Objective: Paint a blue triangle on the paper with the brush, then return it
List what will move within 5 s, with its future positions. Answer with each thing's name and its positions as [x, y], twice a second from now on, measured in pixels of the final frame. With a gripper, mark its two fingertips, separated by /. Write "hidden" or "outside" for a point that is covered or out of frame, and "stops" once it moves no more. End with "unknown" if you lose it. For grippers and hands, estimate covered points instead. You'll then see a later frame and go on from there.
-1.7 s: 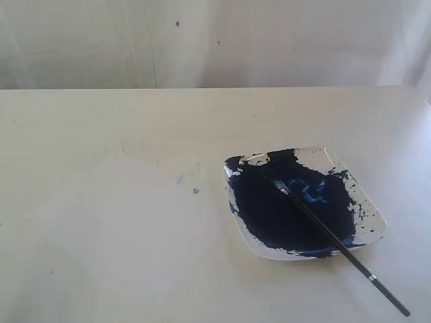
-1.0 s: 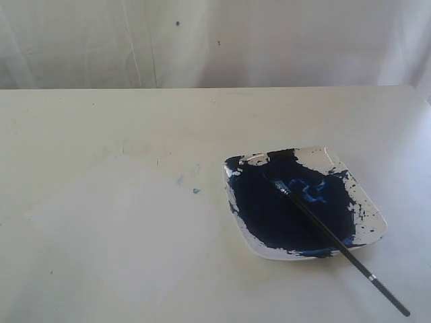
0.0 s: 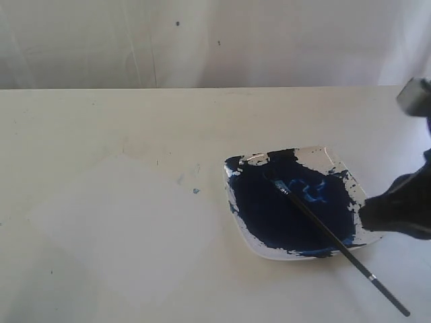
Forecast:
black paintbrush: [337, 243] [337, 243] [337, 243] [337, 243] [338, 242] [342, 240] [342, 229] [335, 205] [332, 179] [352, 180] [364, 186]
robot's right gripper: [368, 218]/[368, 218] [376, 247]/[376, 246] [353, 257]/[371, 249] [350, 263]/[366, 256] [356, 276]/[371, 268] [365, 278]/[381, 270] [384, 283]/[390, 279] [390, 261]/[396, 256] [391, 200]/[391, 192] outside outside

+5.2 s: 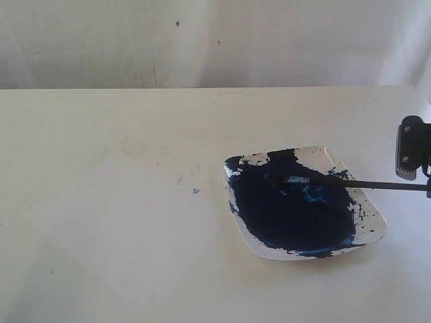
robot's right gripper: outside outside outside [429, 135]/outside [403, 181]/[419, 197] [398, 169]/[409, 188] [387, 179]/[401, 204] [386, 182]/[399, 205] [385, 180]/[396, 203] [384, 182]/[395, 205] [384, 187]/[393, 205]

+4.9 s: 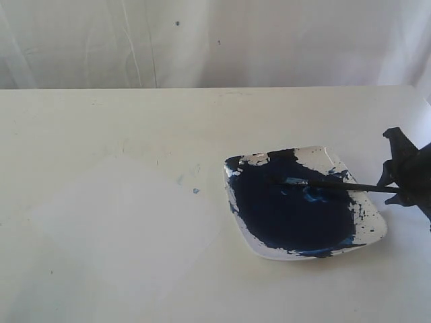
black paintbrush: [364, 188] [364, 189] [365, 190] [374, 160] [376, 105] [356, 85] [342, 85] [337, 89] [331, 94] [323, 91] [317, 86]
robot's right gripper: [384, 187]/[393, 205] [384, 185]/[390, 201] [384, 185]/[389, 199] [394, 164]/[397, 172] [401, 66]/[410, 69] [349, 54]/[358, 56] [311, 44]/[319, 44] [315, 67]/[322, 66] [320, 77]/[327, 76] [315, 72]/[323, 70] [310, 71]/[317, 68]

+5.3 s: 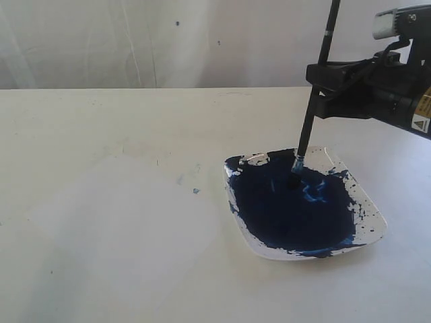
black paintbrush: [317, 86] [317, 86] [316, 85] [317, 85] [318, 87] [301, 84] [279, 80] [258, 76] [181, 83] [122, 101] [114, 125]
robot's left gripper: outside outside outside [84, 203]/[86, 204] [65, 191]/[67, 192] [52, 182]/[53, 182] [46, 180]/[48, 181] [48, 183]/[50, 184] stops
robot's right gripper: [310, 71]/[317, 68] [309, 70]/[317, 68] [308, 68]/[315, 66] [308, 68]/[315, 66] [309, 70]/[316, 68] [313, 76]/[321, 73] [301, 81]/[308, 78] [277, 53]/[283, 49] [152, 65]/[158, 61] [102, 89]/[109, 86] [102, 110]/[108, 106]

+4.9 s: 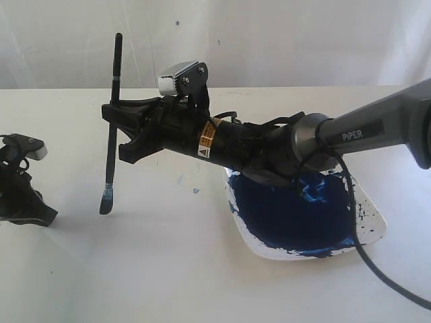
black paintbrush: [112, 124] [119, 128] [135, 120] [173, 96] [163, 66] [141, 80] [135, 101] [125, 115] [122, 117] [122, 117] [122, 120]
robot's left gripper: [48, 185]/[51, 186] [48, 185]/[51, 186] [48, 185]/[51, 186] [48, 185]/[51, 186] [49, 186]/[51, 186] [49, 186]/[51, 187] [49, 186]/[51, 187] [49, 187]/[51, 187] [45, 187]/[47, 187] [43, 170]/[45, 171] [52, 180]/[54, 181]
robot's right gripper: [102, 108]/[108, 105] [106, 113]/[112, 109] [125, 105]/[131, 102] [165, 89]/[171, 86] [161, 39]/[167, 36] [122, 55]/[131, 52] [129, 76]/[138, 77] [116, 96]/[125, 95] [115, 96]/[124, 96] stops

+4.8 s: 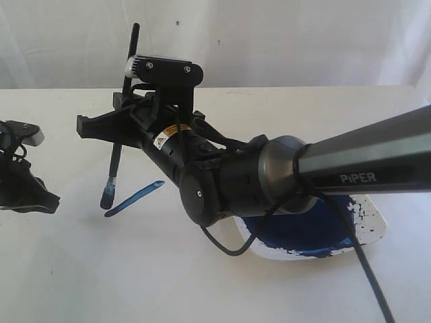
black paintbrush: [122, 117] [121, 124] [121, 122] [125, 128] [127, 128] [135, 129] [163, 127] [173, 118] [164, 106] [156, 94] [157, 99]
robot's left gripper: [50, 174]/[52, 175] [54, 185]/[56, 185] stops
robot's right gripper: [115, 96]/[124, 96] [114, 104]/[123, 104] [114, 102]/[123, 101] [118, 107]/[126, 107] [116, 111]/[125, 110] [127, 112]/[136, 111] [159, 110]/[168, 109] [190, 107]/[198, 106] [156, 64]/[166, 64] [148, 79]/[157, 78] [148, 89]/[157, 88]

